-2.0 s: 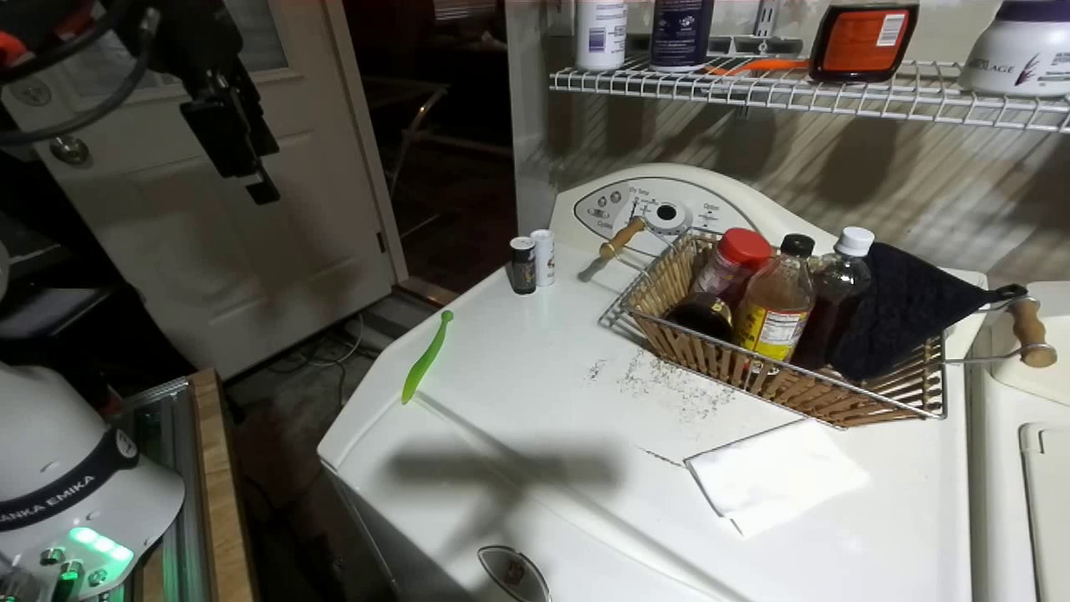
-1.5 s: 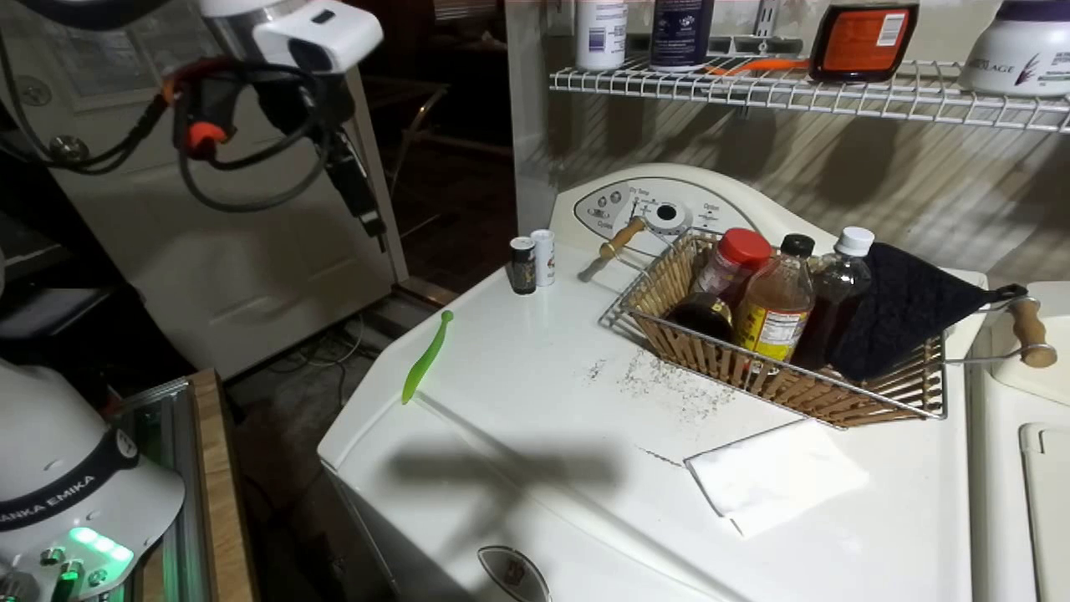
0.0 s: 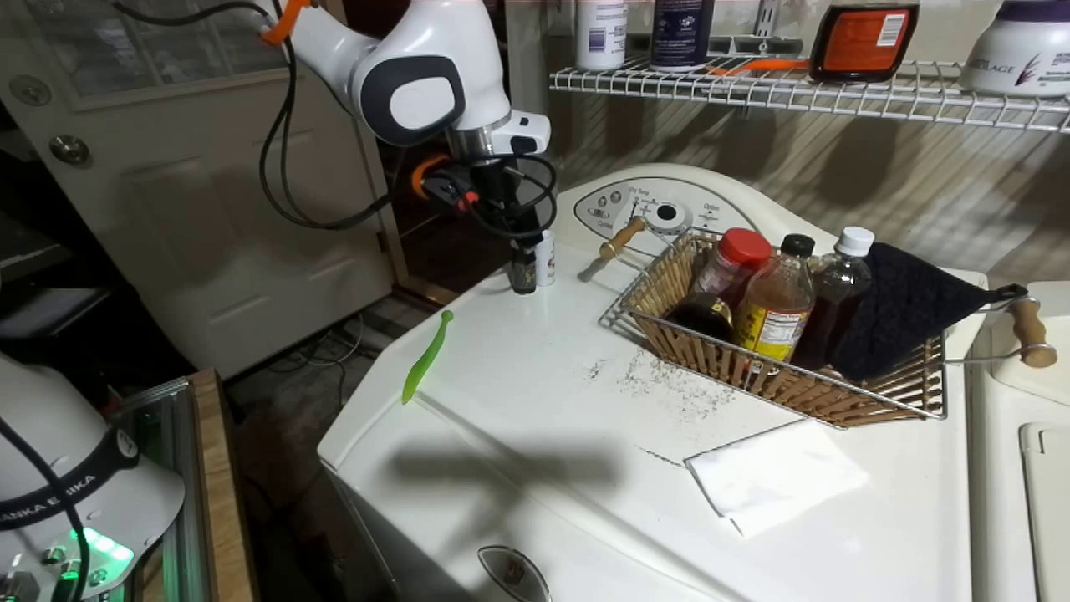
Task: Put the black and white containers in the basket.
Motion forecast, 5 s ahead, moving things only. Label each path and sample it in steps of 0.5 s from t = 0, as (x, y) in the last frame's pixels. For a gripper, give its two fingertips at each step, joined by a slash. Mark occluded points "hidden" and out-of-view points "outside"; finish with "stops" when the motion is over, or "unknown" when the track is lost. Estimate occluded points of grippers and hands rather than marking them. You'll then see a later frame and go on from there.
black spice container with white lid: (522, 266) (522, 266) (525, 266) (511, 250) (517, 214) (582, 214) (590, 216) (701, 248) (812, 280) (855, 301) (853, 315)
gripper: (530, 262)/(498, 241) (537, 262)/(509, 245) (536, 260)/(521, 251) (520, 235)/(506, 226) (526, 196)/(513, 185) (598, 198)/(581, 182) (606, 201)/(588, 184) (739, 224)/(712, 201) (864, 260)/(826, 232) (899, 319)/(860, 286) (898, 319)/(859, 287)

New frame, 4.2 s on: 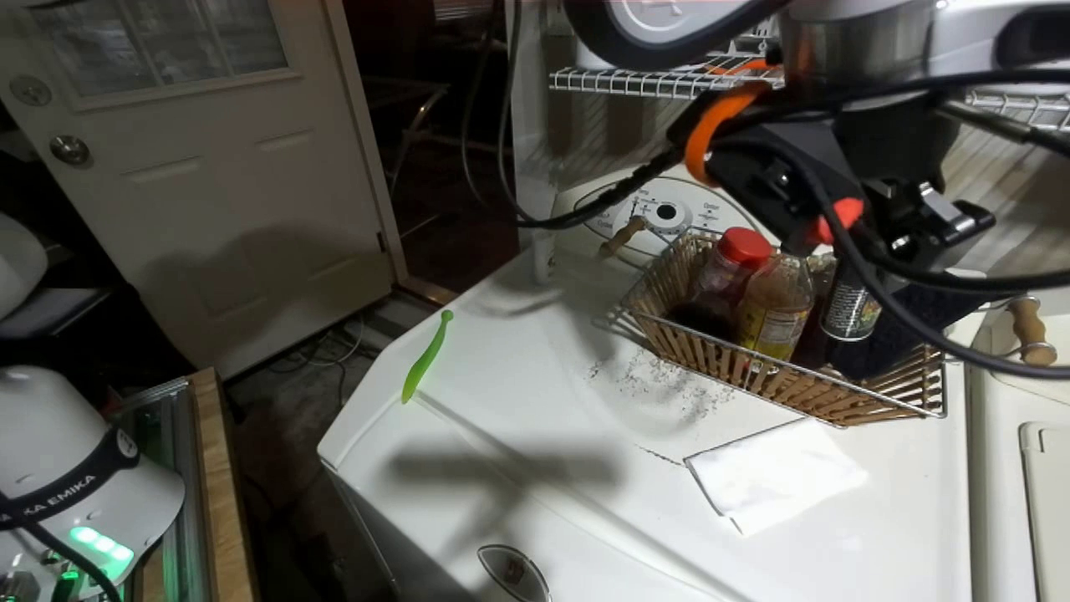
black spice container with white lid: (856, 293) (854, 306) (852, 320) (850, 335) (847, 350) (847, 356) stops
gripper: (893, 288)/(853, 257) (899, 320)/(860, 287) (892, 328)/(853, 296) (882, 340)/(840, 315) (874, 362)/(831, 340) (873, 363)/(830, 343) (873, 364)/(831, 345) (884, 366)/(829, 344) (914, 370)/(824, 333) (964, 370)/(865, 323) (997, 326)/(883, 278)

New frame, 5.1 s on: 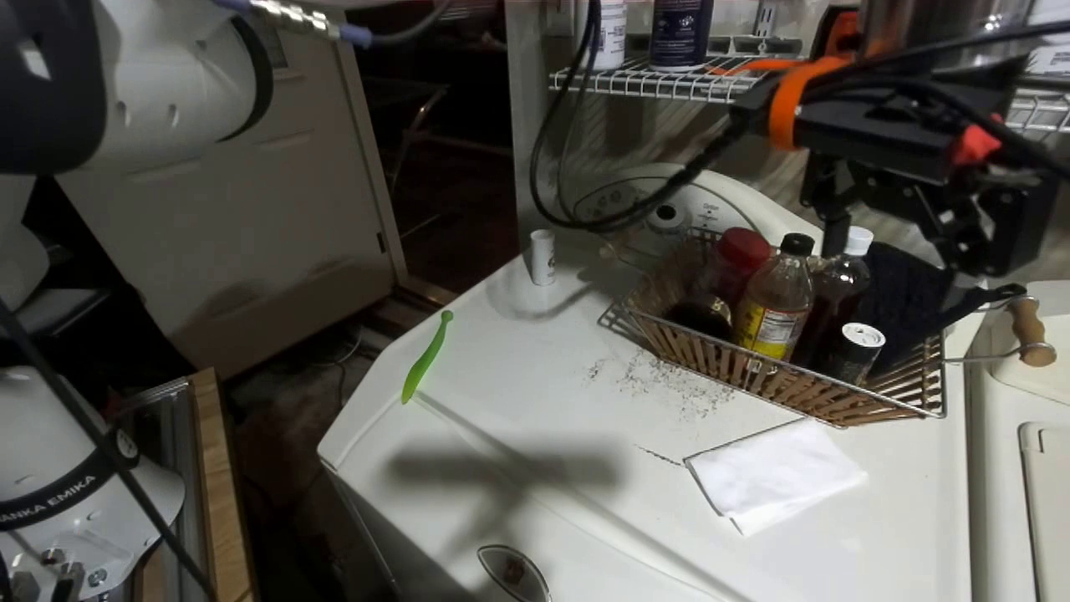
gripper: (948, 308)/(843, 260) (711, 229)/(645, 185) (611, 210)/(551, 168) (628, 216)/(565, 183) (588, 175)/(538, 173) (589, 190)/(544, 190) (584, 197)/(540, 196) (565, 222)/(524, 212) (560, 239)/(521, 227) (559, 247)/(526, 236) (567, 247)/(536, 238)

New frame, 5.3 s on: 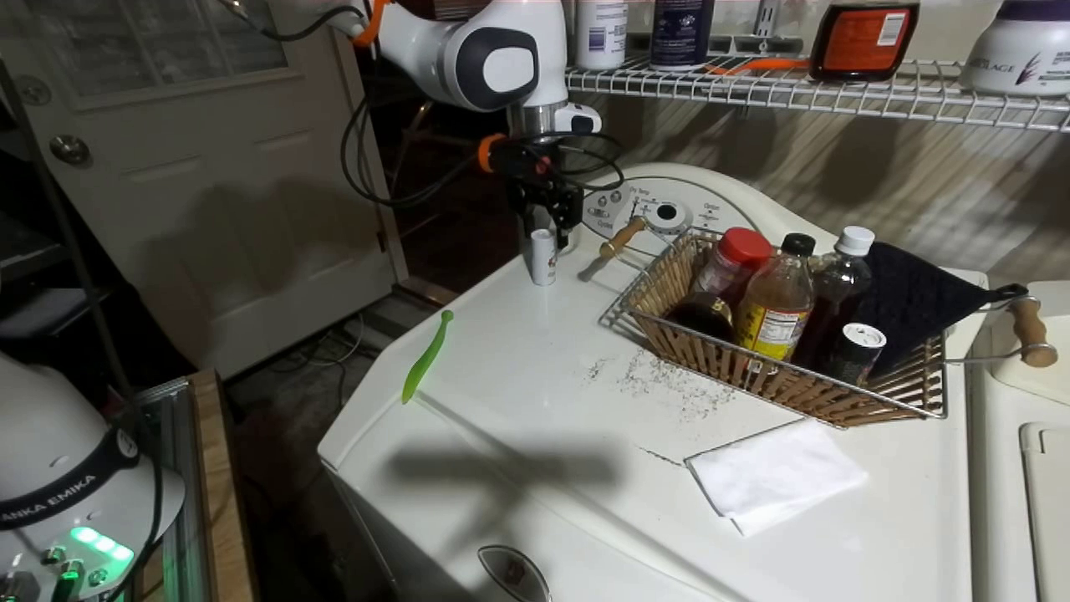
white spice container: (543, 258) (539, 257) (534, 256) (521, 225) (533, 224) (609, 245) (657, 255) (693, 253) (767, 258) (824, 277) (833, 305)
gripper: (563, 247)/(533, 237) (554, 248)/(531, 241) (547, 249)/(529, 243) (533, 216)/(514, 210) (545, 213)/(525, 204) (614, 237)/(590, 230) (681, 235)/(651, 231) (693, 238)/(662, 232) (794, 248)/(757, 232) (868, 279)/(825, 255) (863, 321)/(825, 293)

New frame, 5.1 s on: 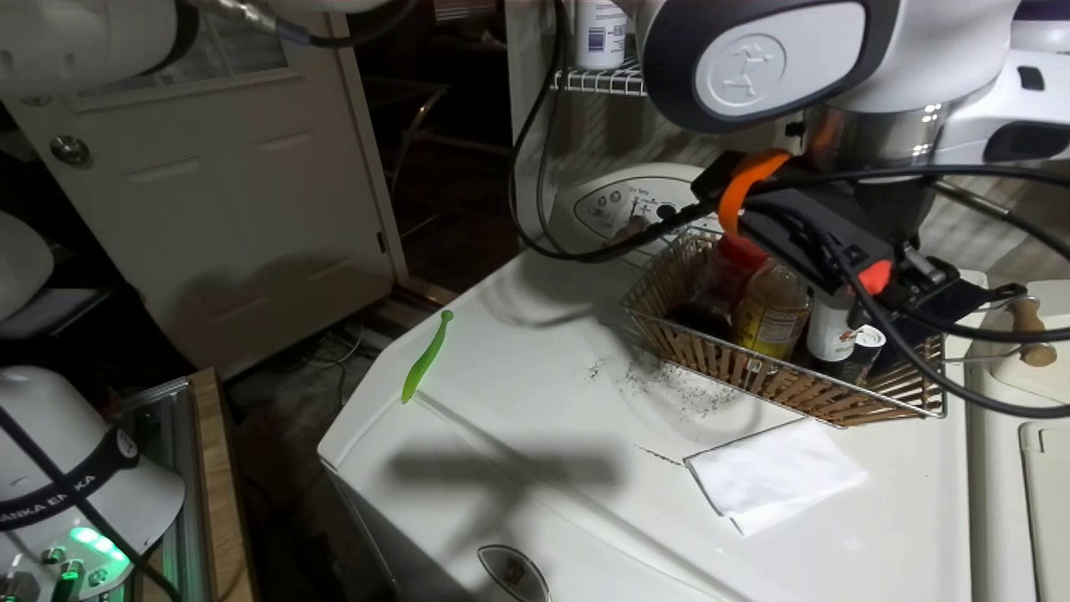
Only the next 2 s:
white spice container: (836, 313) (825, 333) (817, 348) (813, 354) (813, 356)
gripper: (860, 326)/(823, 298) (849, 348)/(816, 321) (839, 364)/(808, 336) (861, 369)/(800, 316) (900, 371)/(820, 313)

